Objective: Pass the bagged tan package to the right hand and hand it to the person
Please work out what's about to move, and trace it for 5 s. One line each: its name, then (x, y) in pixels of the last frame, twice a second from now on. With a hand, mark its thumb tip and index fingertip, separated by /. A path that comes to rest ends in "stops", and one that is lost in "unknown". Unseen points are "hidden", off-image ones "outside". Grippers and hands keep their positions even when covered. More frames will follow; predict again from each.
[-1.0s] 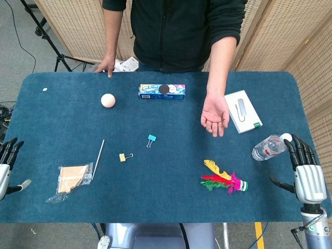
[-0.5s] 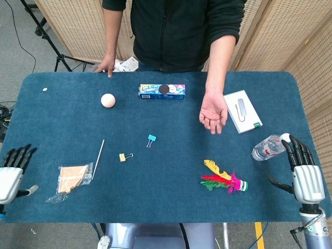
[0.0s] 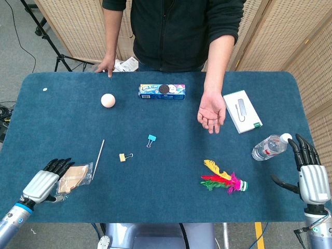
tan package in clear bag: (72, 180) (72, 180) (71, 182) (84, 166) (125, 163) (148, 162) (148, 162) (148, 162) (148, 162) (147, 162) (146, 165)
left robot hand: (63, 198)/(74, 162) (69, 195)/(79, 161) (64, 193)/(76, 172) (75, 180)/(88, 157) (115, 173)/(132, 155) (137, 165)/(152, 131) (56, 162)/(52, 123) (29, 166)/(16, 126) (29, 167)/(16, 126) (29, 165)/(18, 124) (30, 164)/(19, 123)
right robot hand: (272, 175)/(288, 139) (272, 175)/(289, 139) (272, 176)/(288, 139) (274, 175)/(292, 137) (275, 173)/(294, 136) (271, 175)/(287, 138) (253, 185)/(257, 148) (213, 190)/(201, 156) (167, 184)/(148, 153) (157, 176)/(142, 149) (153, 172)/(142, 152)

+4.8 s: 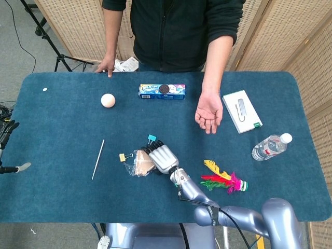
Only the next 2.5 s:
tan package in clear bag: (147, 162) (144, 169) (164, 144) (186, 119) (210, 117) (211, 118)
left robot hand: (30, 164)/(19, 123) (31, 164)/(20, 123) (27, 164)/(15, 123) (25, 165)/(12, 123) stops
right robot hand: (154, 172)/(142, 148) (153, 172)/(143, 157) (173, 148)/(166, 133) (197, 124)/(190, 110) (219, 125)/(215, 90) (246, 126)/(248, 90)
human hand on the right: (218, 125)/(214, 133) (218, 125)/(214, 133) (218, 124)/(214, 133) (217, 123)/(213, 132) (219, 121)/(216, 129) (224, 115)/(216, 129)

